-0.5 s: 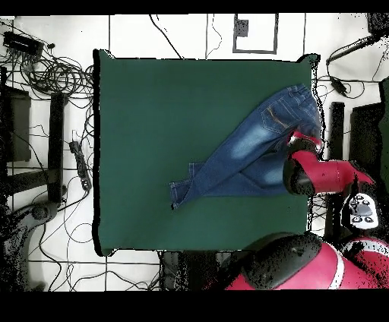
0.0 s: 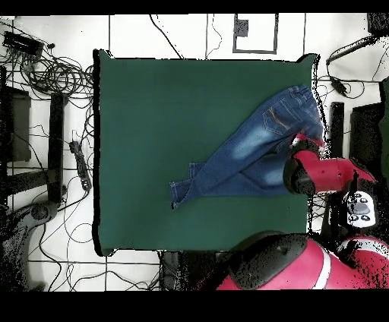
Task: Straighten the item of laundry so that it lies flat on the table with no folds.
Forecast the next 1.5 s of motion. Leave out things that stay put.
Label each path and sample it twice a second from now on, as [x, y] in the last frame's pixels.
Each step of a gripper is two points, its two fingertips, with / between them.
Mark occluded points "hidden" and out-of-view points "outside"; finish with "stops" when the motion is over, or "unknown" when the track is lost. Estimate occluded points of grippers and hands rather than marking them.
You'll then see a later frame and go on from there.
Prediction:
gripper: [304, 131]/[316, 135] [319, 133]/[331, 138] [331, 135]/[344, 141] [327, 137]/[340, 144]

